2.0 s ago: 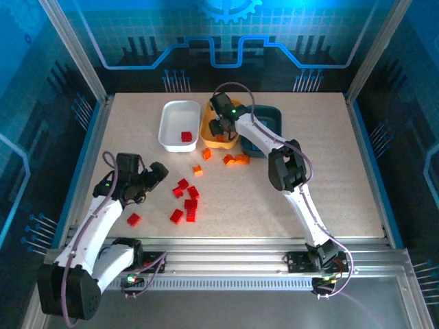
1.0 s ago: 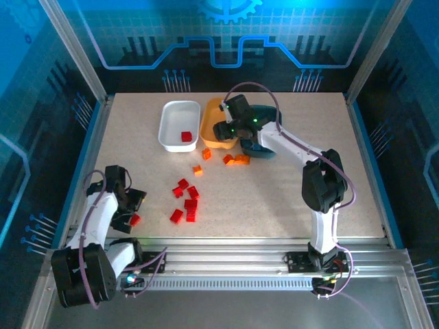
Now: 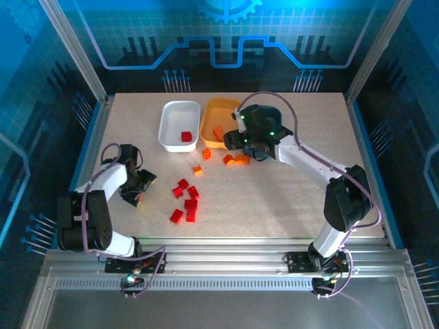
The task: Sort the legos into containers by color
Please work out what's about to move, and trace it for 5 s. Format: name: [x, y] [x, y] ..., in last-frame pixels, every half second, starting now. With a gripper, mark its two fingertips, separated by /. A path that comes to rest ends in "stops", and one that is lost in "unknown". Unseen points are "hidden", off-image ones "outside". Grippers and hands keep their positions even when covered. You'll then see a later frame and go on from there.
red lego brick: [138, 198] [136, 195] [136, 193] [140, 191] [147, 179] [161, 149] [179, 138] [185, 141] stops
robot's left gripper: [139, 201]/[151, 184] [129, 196]/[141, 180] [131, 195]/[145, 181] [136, 193]/[147, 184] [139, 191]/[145, 186] [156, 158]/[161, 153] [177, 134]/[183, 130] [175, 133]/[191, 124] [159, 185]/[177, 172] [154, 190]/[172, 177] [154, 191]/[172, 178]
robot's right gripper: [228, 140]/[242, 136] [229, 143]/[243, 139] [229, 145]/[243, 141] [227, 147]/[241, 143] [227, 148]/[240, 144] [228, 148]/[241, 144] [229, 152]/[242, 148] [222, 160]/[235, 156] [197, 165]/[211, 160] [192, 173]/[204, 168] [198, 169]/[201, 167]

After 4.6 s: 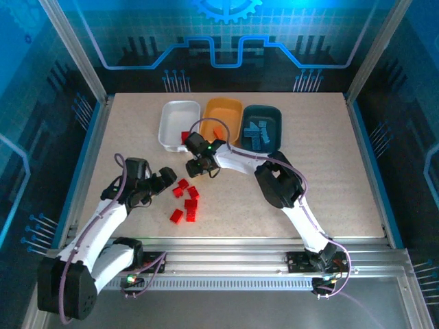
robot's left gripper: [154, 191]/[172, 177] [154, 191]/[172, 177] [156, 192]/[174, 178] [163, 194]/[181, 181] [166, 191]/[183, 179] [165, 190]/[182, 177] [166, 202]/[181, 194] [170, 200]/[183, 193] [169, 199]/[181, 194] [169, 199]/[178, 196] [168, 196]/[175, 193]
robot's right gripper: [193, 172]/[204, 167] [198, 169]/[201, 168] [204, 138]/[208, 137] [220, 133]/[224, 132] [215, 124]/[222, 122] [209, 138]/[222, 132] [208, 170]/[221, 163] [218, 173]/[231, 166] [222, 175]/[234, 169] stops

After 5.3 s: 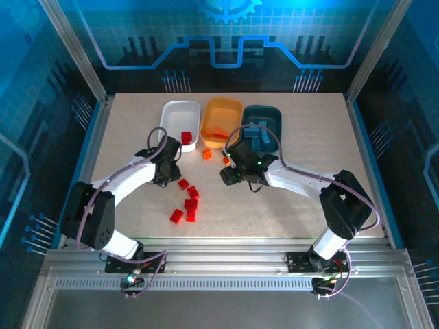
orange lego brick: [206, 154] [206, 154] hidden hidden hidden hidden hidden hidden hidden hidden [223, 122]
robot's left gripper: [164, 179]/[172, 176] [183, 130]/[190, 128] [182, 130]/[193, 126] [171, 139]/[190, 131] [157, 175]/[177, 163] [161, 172]/[180, 160] [161, 172]/[180, 160] [164, 183]/[183, 171] [172, 191]/[190, 181] stops
robot's right gripper: [226, 175]/[238, 169] [230, 174]/[242, 169] [229, 174]/[241, 168] [220, 171]/[234, 164] [202, 161]/[217, 155] [201, 159]/[213, 154] [204, 161]/[210, 157] [210, 132]/[216, 130] [218, 127]/[228, 124] [219, 130]/[232, 125] [227, 154]/[241, 148]

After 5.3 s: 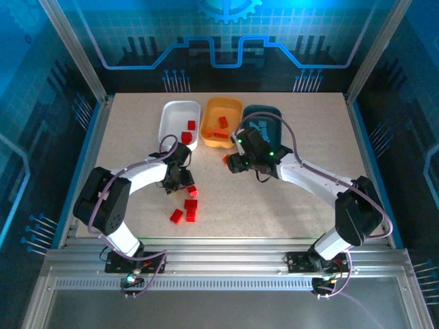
robot's left gripper: [176, 189]/[188, 184] [178, 185]/[185, 182] [184, 150]/[192, 147] [185, 128]/[192, 126] [180, 128]/[192, 124] [174, 165]/[195, 159] [182, 196]/[202, 192] [185, 198]/[195, 196] [188, 191]/[196, 189] [190, 171]/[198, 170] [183, 125]/[191, 122]
robot's right gripper: [232, 162]/[245, 156] [227, 174]/[239, 168] [238, 172]/[251, 166] stops

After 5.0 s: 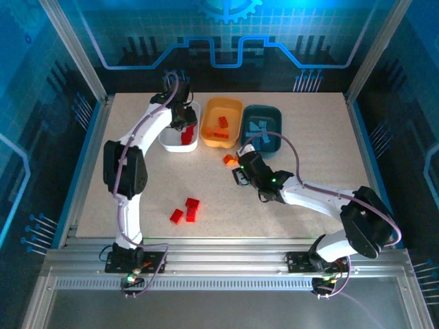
orange lego brick: [228, 160] [228, 160] hidden hidden [228, 160] hidden hidden hidden hidden hidden [233, 125]
robot's left gripper: [183, 125]/[191, 122] [177, 131]/[193, 126] [163, 154]/[184, 143] [161, 197]/[181, 186] [164, 194]/[183, 183] [165, 194]/[184, 183] [165, 194]/[184, 183] [165, 194]/[184, 182] [168, 192]/[186, 181] [175, 187]/[192, 176] [178, 187]/[194, 176]
robot's right gripper: [238, 170]/[252, 165] [237, 171]/[252, 166] [232, 172]/[249, 165] [223, 157]/[241, 153] [222, 160]/[233, 155] [218, 169]/[231, 163] [217, 167]/[228, 162] [218, 166]/[226, 162] [216, 151]/[223, 147] [219, 124]/[227, 121] [222, 127]/[239, 123]

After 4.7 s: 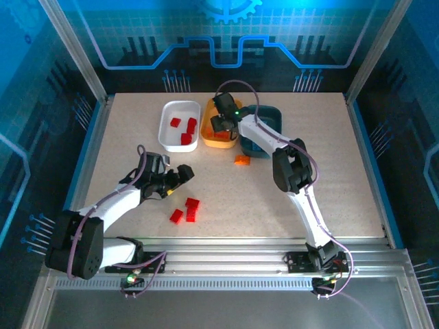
large orange lego brick: [242, 160] [242, 160] hidden hidden hidden hidden hidden hidden hidden [220, 120] [220, 120]
robot's left gripper: [176, 187]/[192, 175] [185, 189]/[202, 180] [188, 191]/[205, 183] [187, 192]/[205, 184] [187, 193]/[204, 184] [186, 194]/[204, 185] [187, 194]/[205, 185] [181, 193]/[201, 185] [178, 197]/[199, 190] [178, 196]/[201, 193] [183, 201]/[200, 202]
robot's right gripper: [217, 125]/[230, 121] [232, 137]/[252, 135] [236, 160]/[256, 160] [231, 162]/[250, 163] [230, 161]/[247, 162] [230, 161]/[245, 161] [228, 164]/[243, 163] [220, 146]/[235, 144] [215, 124]/[231, 120] [219, 130]/[238, 124] [237, 160]/[257, 155]

